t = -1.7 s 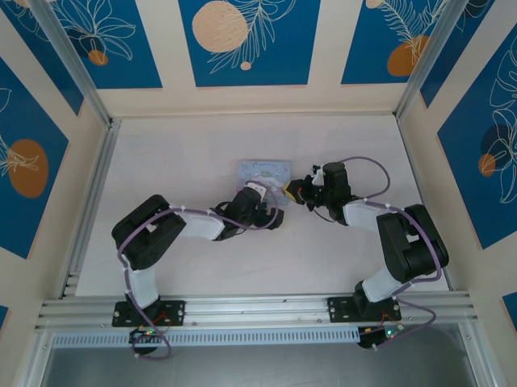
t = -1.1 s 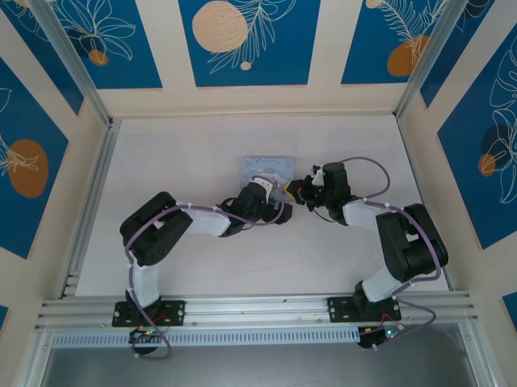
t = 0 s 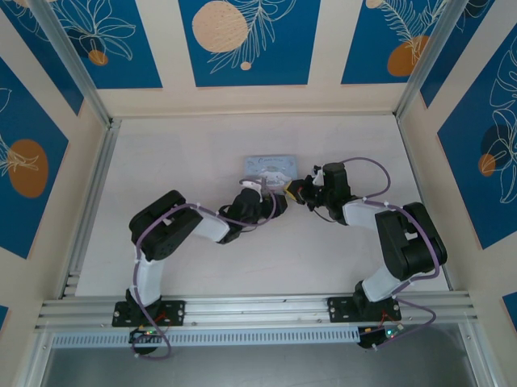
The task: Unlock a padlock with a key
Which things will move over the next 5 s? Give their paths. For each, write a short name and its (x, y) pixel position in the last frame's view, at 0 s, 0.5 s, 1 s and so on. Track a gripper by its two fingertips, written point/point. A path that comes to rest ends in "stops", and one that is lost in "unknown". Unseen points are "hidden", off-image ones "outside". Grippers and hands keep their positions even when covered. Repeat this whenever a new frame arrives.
light blue cartoon tin box: (271, 177) (272, 177) (272, 177) (274, 174) (274, 173) (271, 174) (263, 176) (254, 179) stops
small teal padlock: hidden hidden hidden (279, 195) (279, 194) hidden hidden (255, 198) (255, 198) hidden hidden
small silver key: (283, 190) (283, 191) (283, 191) (286, 184) (293, 169) (295, 161) (286, 160) (278, 159) (267, 159) (263, 168) (262, 169)
robot's left gripper: (271, 198)/(284, 196) (272, 199)/(278, 197) (276, 197)/(283, 195) (279, 199)/(279, 199) (270, 200)/(278, 198) (247, 191)/(272, 191) (234, 194)/(261, 194) (235, 199)/(260, 199) (241, 205)/(264, 207) (240, 199)/(264, 204) (246, 193)/(271, 198)
robot's right gripper: (290, 186)/(290, 187) (290, 187)/(290, 188) (290, 188)/(290, 188) (292, 184)/(292, 184) (302, 162)/(303, 163) (308, 161)/(308, 161) (296, 162)/(296, 163) (284, 161)/(284, 161) (270, 160)/(270, 161) (269, 167)/(269, 168) (267, 167)/(268, 167)

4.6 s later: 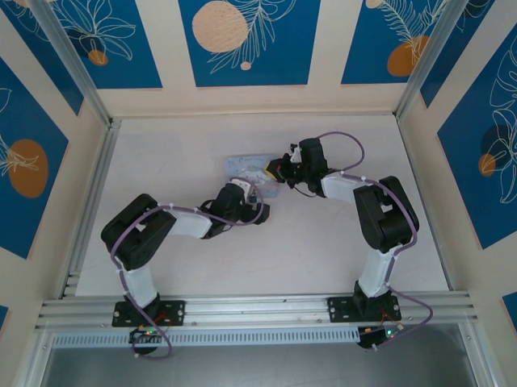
small silver key: (263, 169) (262, 169) (261, 169) (261, 168) (260, 168) (260, 168) (260, 168) (260, 168) (264, 168) (274, 180) (279, 198)
robot's left gripper: (240, 198)/(264, 204) (247, 192)/(272, 197) (257, 191)/(279, 191) (259, 191)/(278, 188) (258, 190)/(275, 185) (257, 191)/(268, 185) (257, 192)/(264, 189) (258, 192)/(261, 191) (259, 194)/(260, 193) (258, 190)/(258, 189) (260, 186)/(261, 186)
robot's right gripper: (269, 167)/(269, 167) (267, 167)/(267, 167) (266, 167)/(267, 167) (267, 167)/(267, 167) (267, 167)/(267, 167) (266, 166)/(266, 167) (266, 166)/(266, 167) (265, 166)/(266, 167) (268, 165)/(268, 166) (283, 180)/(283, 180) (287, 198)/(287, 198)

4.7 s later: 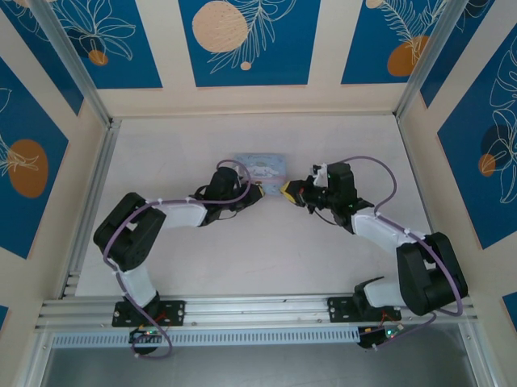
small silver key: (279, 189) (279, 204) (277, 199) (279, 196) (279, 198) (277, 197) (275, 197) (271, 194) (268, 190) stops
robot's left gripper: (259, 190)/(260, 190) (261, 183)/(261, 182) (260, 183)/(260, 182) (259, 182)/(260, 182) (259, 182)/(260, 182) (259, 181)/(259, 181) (256, 180)/(257, 180) stops
robot's right gripper: (286, 187)/(286, 187) (286, 200)/(286, 201) (284, 194)/(284, 194) (288, 194)/(288, 194) (290, 194)/(290, 194) (290, 194)/(290, 195) (285, 194)/(285, 194) (279, 189)/(279, 189) (278, 189)/(278, 189) (275, 184)/(275, 185) (275, 184)/(275, 185)

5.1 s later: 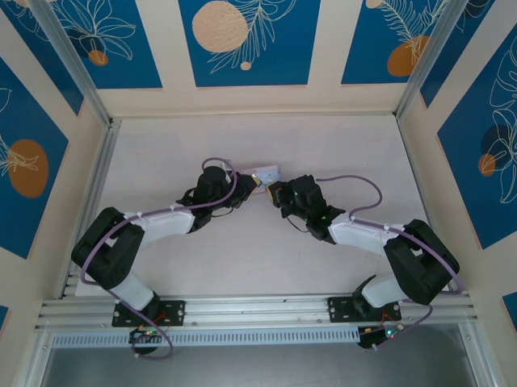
light blue cartoon tin box: (256, 181) (256, 181) (256, 181) (256, 181) (255, 181) (255, 181) (255, 181) (253, 180) (250, 178) (248, 177) (246, 177)
small teal padlock: (258, 182) (258, 182) (257, 182) (257, 182) (257, 182) (257, 182) (257, 182) (255, 181) (253, 179) (250, 177) (249, 177)
small silver key: (265, 188) (265, 189) (265, 188) (264, 188) (264, 188) (264, 188) (264, 187) (262, 185) (260, 183) (257, 181) (256, 179)
robot's right gripper: (275, 184)/(275, 185) (274, 185)/(274, 186) (275, 186)/(275, 186) (273, 185)/(273, 186) (274, 185)/(274, 186) (274, 185)/(274, 186) (274, 184)/(274, 185) (271, 183)/(271, 183) (267, 180)/(267, 181) (264, 179)/(264, 179) (263, 176)/(263, 177)

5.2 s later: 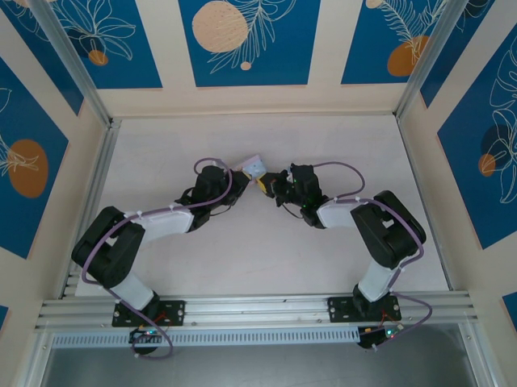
light blue cartoon tin box: (245, 177) (241, 175) (239, 174) (233, 181) (226, 180) (226, 180) (229, 183) (248, 203) (253, 209) (253, 207) (255, 201)
small teal padlock: (248, 177) (247, 174) (247, 172) hidden hidden hidden (232, 178) (253, 222) (258, 232) (258, 231) hidden
small silver key: (255, 178) (254, 176) (254, 173) (255, 176) (260, 180) (275, 183) (288, 185) (291, 190) (288, 201) (281, 219) (277, 215)
robot's left gripper: (248, 176)/(248, 176) (247, 175)/(247, 174) (249, 172)/(249, 171) (258, 177)/(258, 177) (247, 173)/(249, 171) (207, 157)/(221, 143) (220, 147)/(236, 135) (249, 156)/(265, 146) (236, 190)/(255, 178) (243, 227)/(264, 218) (242, 218)/(263, 209)
robot's right gripper: (262, 176)/(262, 176) (260, 173)/(260, 173) (261, 169)/(261, 169) (262, 173)/(262, 173) (267, 175)/(267, 176) (277, 175)/(277, 175) (296, 181)/(296, 181) (300, 185)/(300, 185) (297, 195)/(297, 196) (287, 220)/(287, 220) (282, 204)/(283, 205)

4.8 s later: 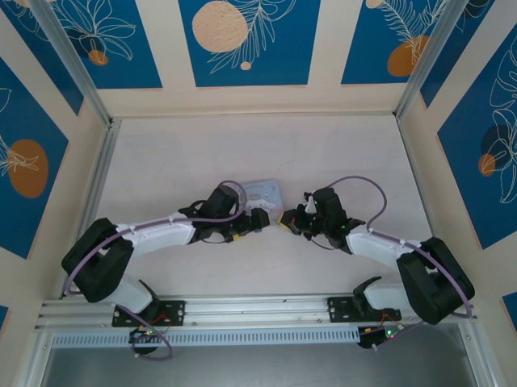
light blue cartoon tin box: (254, 204) (255, 195) (256, 190) (258, 188) (263, 183) (265, 180) (269, 178) stops
small silver key: (277, 221) (277, 204) (275, 195) (274, 195) (276, 187) (279, 186) (282, 185) stops
robot's left gripper: (244, 228)/(266, 219) (241, 205)/(262, 198) (236, 213)/(259, 214) (242, 209)/(266, 215) (251, 203)/(275, 209) (263, 201)/(285, 204) (266, 199)/(286, 197) (268, 199)/(287, 198) (271, 197)/(290, 197) (271, 198)/(289, 196) (271, 199)/(281, 196)
robot's right gripper: (284, 217)/(284, 217) (282, 194)/(283, 194) (280, 192)/(281, 193) (281, 194)/(281, 194) (284, 185)/(284, 185) (286, 184)/(286, 184) (289, 182)/(289, 182) stops

